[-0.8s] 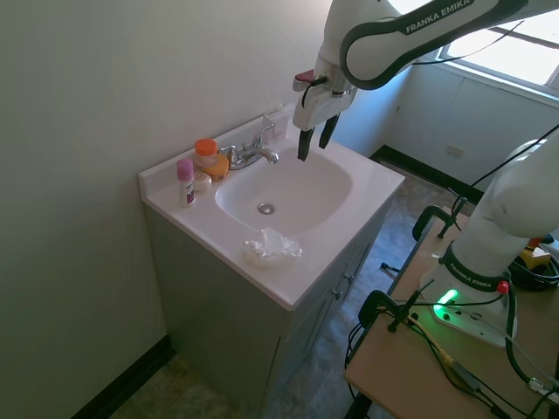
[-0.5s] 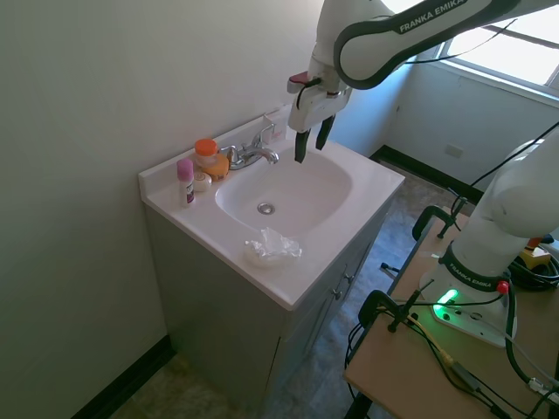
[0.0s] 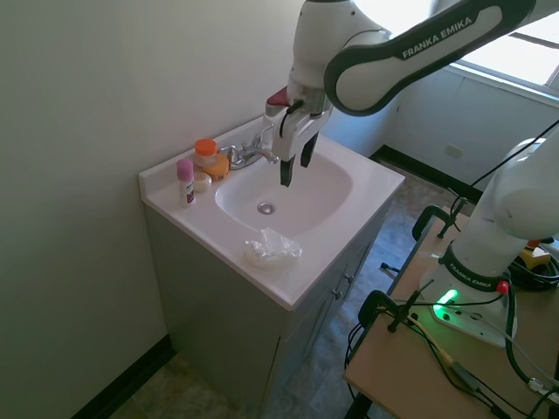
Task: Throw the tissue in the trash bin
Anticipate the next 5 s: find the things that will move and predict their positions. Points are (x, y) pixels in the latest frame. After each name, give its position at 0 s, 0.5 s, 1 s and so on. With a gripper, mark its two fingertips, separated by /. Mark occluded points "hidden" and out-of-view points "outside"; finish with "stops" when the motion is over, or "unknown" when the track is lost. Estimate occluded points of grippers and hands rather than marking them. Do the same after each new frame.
crumpled white tissue: (273, 249) (273, 249) (273, 249) (273, 249) (273, 249) (272, 247) (272, 237) (284, 172) (296, 107) (323, 89) (351, 94)
robot gripper with black fingers: (286, 186)/(304, 167) (267, 247)/(281, 218) (270, 254)/(282, 229) (275, 257)/(284, 237) (280, 259)/(286, 245) (282, 252)/(285, 248) (282, 236)/(285, 233) (293, 163)/(296, 162) (305, 91)/(308, 91) (329, 73)/(332, 73) (355, 78)/(357, 79)

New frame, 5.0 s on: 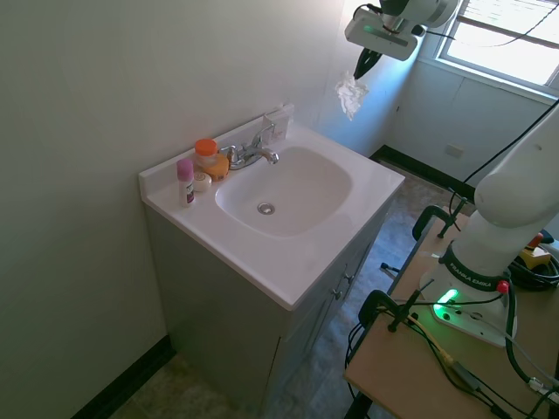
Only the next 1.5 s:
crumpled white tissue: (351, 94) (359, 114) hidden hidden
robot gripper with black fingers: (355, 78)/(357, 79) (360, 98)/(362, 99) (353, 105)/(359, 107) (347, 111)/(355, 113)

